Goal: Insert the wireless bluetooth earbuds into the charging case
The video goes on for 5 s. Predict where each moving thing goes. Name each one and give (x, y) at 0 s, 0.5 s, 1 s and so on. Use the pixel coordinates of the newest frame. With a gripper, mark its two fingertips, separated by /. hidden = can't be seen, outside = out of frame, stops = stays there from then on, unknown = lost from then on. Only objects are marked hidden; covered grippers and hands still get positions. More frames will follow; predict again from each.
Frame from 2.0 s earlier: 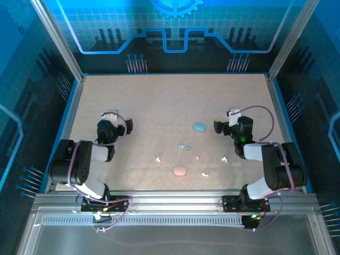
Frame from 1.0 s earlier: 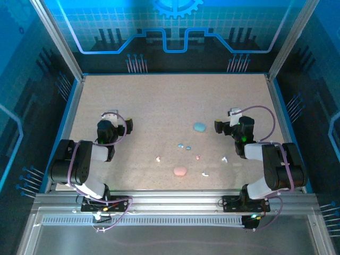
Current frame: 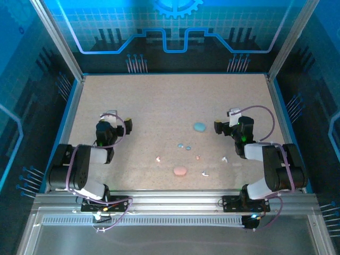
blue charging case: (199, 127) (199, 127) (199, 127) (199, 127) (198, 128) (195, 131) (194, 131) (193, 130) (193, 128) (190, 124) (182, 113)
robot's left gripper: (110, 119)/(127, 119) (103, 112)/(121, 109) (126, 115)/(139, 110) (141, 118)/(154, 114) (130, 111)/(144, 107) (131, 112)/(144, 109) (132, 112)/(145, 109) (134, 112)/(146, 110) (136, 112)/(148, 109) (147, 108)/(156, 106) (170, 108)/(177, 107)
robot's right gripper: (218, 121)/(235, 117) (211, 114)/(225, 109) (198, 121)/(207, 120) (194, 125)/(203, 124) (192, 127)/(201, 126) (189, 132)/(199, 131) (190, 133)/(199, 129) (191, 132)/(198, 129) (192, 133)/(198, 130) (186, 125)/(191, 121) (179, 119)/(182, 112)

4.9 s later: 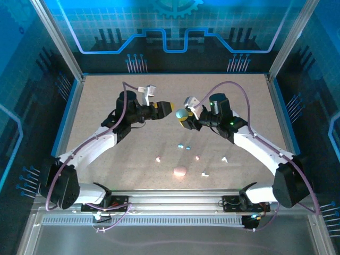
blue charging case: (182, 114) (182, 112) (182, 109) (182, 107) (182, 104) (182, 103) (180, 108) (180, 113) stops
robot's left gripper: (167, 107)/(174, 106) (176, 112)/(182, 111) (179, 110)/(181, 110) (179, 106)/(181, 105) (179, 106)/(181, 104) (178, 106)/(181, 105) (171, 107)/(177, 116) (176, 111)/(179, 121) (178, 110)/(181, 119) (179, 112)/(180, 118) (178, 114)/(180, 120)
robot's right gripper: (180, 119)/(183, 112) (178, 117)/(181, 111) (178, 116)/(183, 106) (182, 113)/(188, 102) (181, 111)/(186, 101) (182, 110)/(185, 102) (182, 112)/(183, 105) (183, 118)/(183, 111) (183, 117)/(182, 111) (183, 118)/(183, 110) (183, 113)/(184, 104)

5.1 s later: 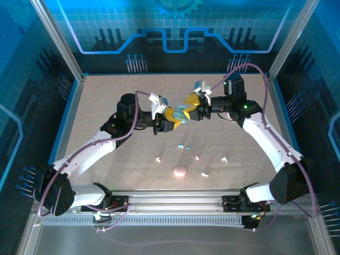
robot's right gripper: (184, 111)/(185, 103) (182, 111)/(183, 106) (182, 109)/(182, 107) (181, 110)/(181, 107) (181, 110)/(181, 107) (181, 110)/(181, 107) (181, 110)/(181, 107) (181, 110)/(181, 107) (181, 111)/(181, 106) (181, 109)/(184, 100) (201, 98)/(208, 97)

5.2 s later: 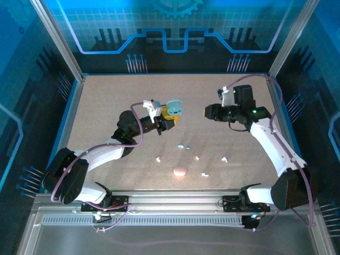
blue charging case: (174, 108) (165, 103) (161, 103) (162, 104) (162, 104) (162, 104) (162, 104) (162, 104) (162, 104) (159, 105) (156, 105)
blue earbud: (188, 148) (188, 148) (188, 148) (188, 148) (188, 148) (188, 149) (188, 150) (188, 150) (187, 148) (185, 136) (182, 125)
robot's left gripper: (175, 110)/(178, 115) (166, 104)/(169, 110) (163, 104)/(167, 110) (163, 105)/(167, 111) (163, 105)/(167, 111) (163, 106)/(167, 111) (163, 106)/(167, 112) (163, 106)/(167, 111) (163, 106)/(167, 111) (163, 106)/(167, 112) (157, 107)/(161, 112)
robot's right gripper: (204, 112)/(208, 113) (189, 137)/(193, 137) (183, 139)/(188, 139) (182, 142)/(188, 141) (183, 147)/(189, 146) (185, 149)/(189, 148) (186, 149)/(190, 148) (186, 148)/(190, 147) (186, 149)/(190, 148) (184, 143)/(187, 143) (180, 121)/(181, 122)

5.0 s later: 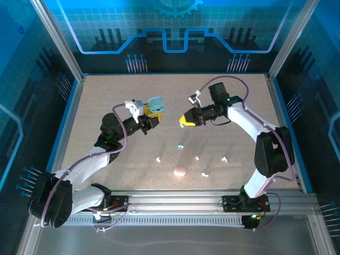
blue charging case: (156, 105) (164, 111) (172, 115) (176, 113) (178, 112) (179, 111) (180, 111) (181, 111) (182, 111) (178, 110) (171, 108)
blue earbud: (182, 125) (181, 117) (181, 113) (182, 113) (183, 113) (182, 113) (182, 113) (181, 113) (181, 113) (186, 110) (192, 107)
robot's left gripper: (157, 107)/(161, 112) (164, 112)/(168, 118) (172, 117)/(175, 123) (176, 114)/(180, 120) (178, 112)/(182, 118) (181, 112)/(184, 118) (182, 111)/(185, 117) (182, 112)/(186, 117) (183, 112)/(187, 118) (179, 110)/(183, 116) (171, 109)/(174, 115)
robot's right gripper: (180, 122)/(181, 123) (180, 113)/(181, 114) (180, 109)/(181, 110) (181, 109)/(182, 110) (182, 109)/(183, 110) (181, 108)/(182, 109) (179, 109)/(180, 110) (178, 110)/(179, 110) (179, 110)/(181, 110) (188, 103)/(188, 104) (191, 103)/(191, 105)

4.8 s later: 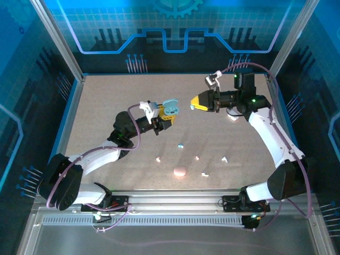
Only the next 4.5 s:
blue charging case: (171, 108) (171, 109) (171, 109) (172, 109) (180, 111) (183, 111) stops
blue earbud: (192, 107) (191, 106) (190, 106) (190, 105) (184, 109) (180, 113) stops
robot's left gripper: (171, 109)/(175, 115) (171, 111)/(174, 117) (172, 111)/(175, 117) (173, 111)/(176, 117) (183, 113)/(186, 119) (184, 112)/(187, 118) stops
robot's right gripper: (192, 102)/(192, 104) (191, 102)/(191, 104) (190, 100)/(190, 102) (189, 101)/(189, 103) (182, 105)/(183, 106) (179, 109)/(180, 110) (178, 111)/(180, 111) (179, 112)/(182, 112) (178, 112)/(185, 111) (181, 111)/(185, 111)

